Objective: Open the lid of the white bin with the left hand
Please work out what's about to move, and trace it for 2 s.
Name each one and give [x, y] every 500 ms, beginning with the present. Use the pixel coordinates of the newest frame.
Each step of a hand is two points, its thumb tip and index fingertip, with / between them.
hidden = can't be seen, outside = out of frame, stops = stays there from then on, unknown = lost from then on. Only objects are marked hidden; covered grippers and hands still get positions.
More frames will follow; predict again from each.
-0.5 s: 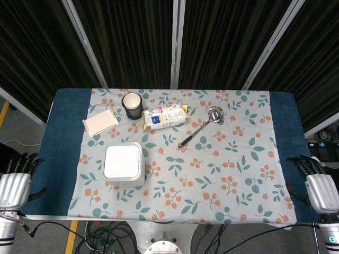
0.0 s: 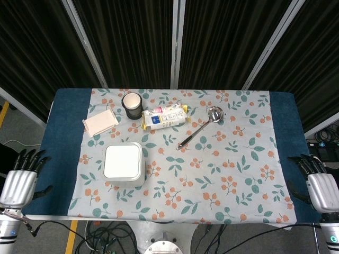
left robot hand: [52, 187]/[50, 158] [87, 187]/[98, 161] [104, 192]/[121, 169] [92, 182]/[104, 156] [62, 179]/[63, 150]
right robot hand: [288, 182]/[288, 158] [281, 184]/[279, 161] [280, 184]/[278, 161] [283, 183]/[282, 161] [287, 183]/[287, 157]

